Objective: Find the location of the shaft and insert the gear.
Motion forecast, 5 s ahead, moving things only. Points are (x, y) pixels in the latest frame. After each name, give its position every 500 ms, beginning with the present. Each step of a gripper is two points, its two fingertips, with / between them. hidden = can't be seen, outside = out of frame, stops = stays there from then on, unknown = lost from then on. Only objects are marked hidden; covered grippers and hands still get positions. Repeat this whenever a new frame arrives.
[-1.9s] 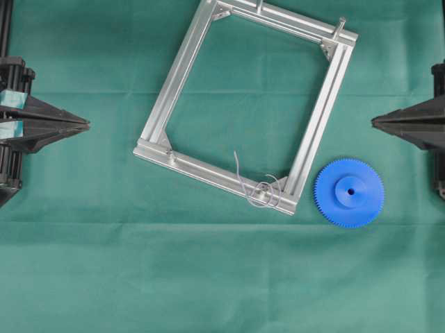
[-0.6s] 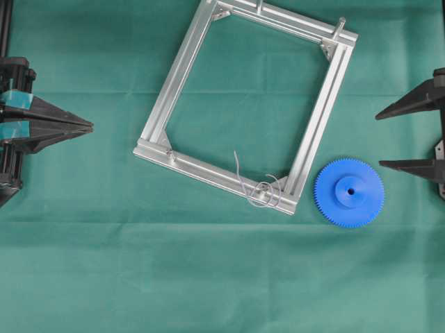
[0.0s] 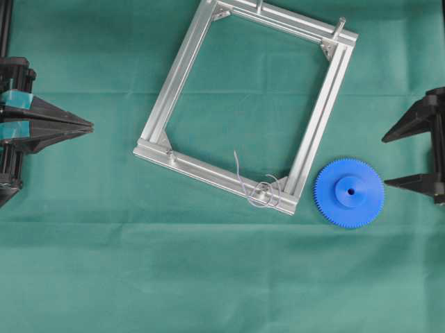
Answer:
blue plastic gear: (349, 193) (349, 193) (349, 193) (349, 193) (349, 193) (349, 193) (351, 192) (353, 190) (351, 189) (333, 189) (315, 188)
robot's right gripper: (375, 187)/(380, 137) (363, 197)/(369, 148) (342, 208)/(350, 162) (342, 209)/(351, 166) (337, 210)/(346, 168) (336, 210)/(346, 169) (340, 206)/(347, 174) (342, 205)/(350, 173) (342, 201)/(351, 167) (345, 196)/(354, 160) (312, 199)/(324, 164)

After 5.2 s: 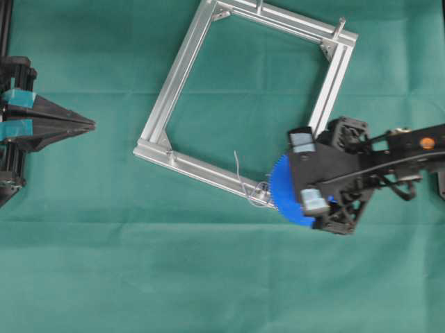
blue plastic gear: (307, 188) (281, 189) (270, 191) (265, 193) (256, 189) (252, 183) (266, 176) (277, 178) (276, 187) (273, 187) (272, 187)
robot's right gripper: (290, 200)/(302, 164) (259, 201)/(273, 165) (252, 202)/(267, 168) (248, 204)/(262, 170) (234, 218)/(247, 183) (233, 192)/(246, 156) (253, 185)/(268, 151) (263, 186)/(279, 153) (259, 202)/(274, 169) (253, 202)/(268, 169) (258, 198)/(272, 164)

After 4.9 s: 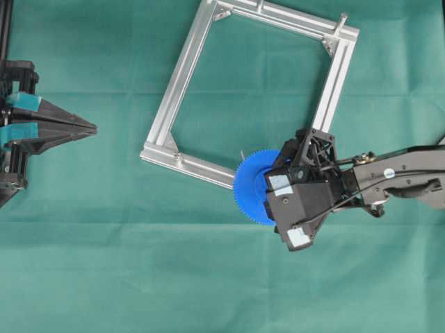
blue plastic gear: (271, 187) (272, 193) (272, 200) (274, 186) (277, 186) (277, 186) (276, 186) (275, 187) stops
robot's right gripper: (256, 199)/(270, 165) (256, 199)/(271, 166) (255, 215)/(270, 181) (260, 194)/(275, 161) (263, 193)/(278, 161) (260, 195)/(275, 162) (258, 195)/(273, 162) (258, 195)/(273, 162) (259, 198)/(274, 165) (256, 203)/(275, 161) (256, 202)/(275, 160)

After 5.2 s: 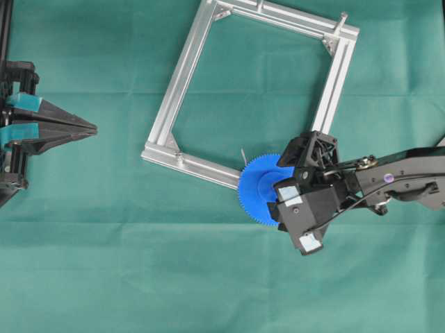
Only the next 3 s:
robot's right gripper: (257, 202)/(275, 160) (265, 192)/(285, 149) (268, 186)/(289, 141) (281, 182)/(299, 136) (288, 184)/(304, 136) stops

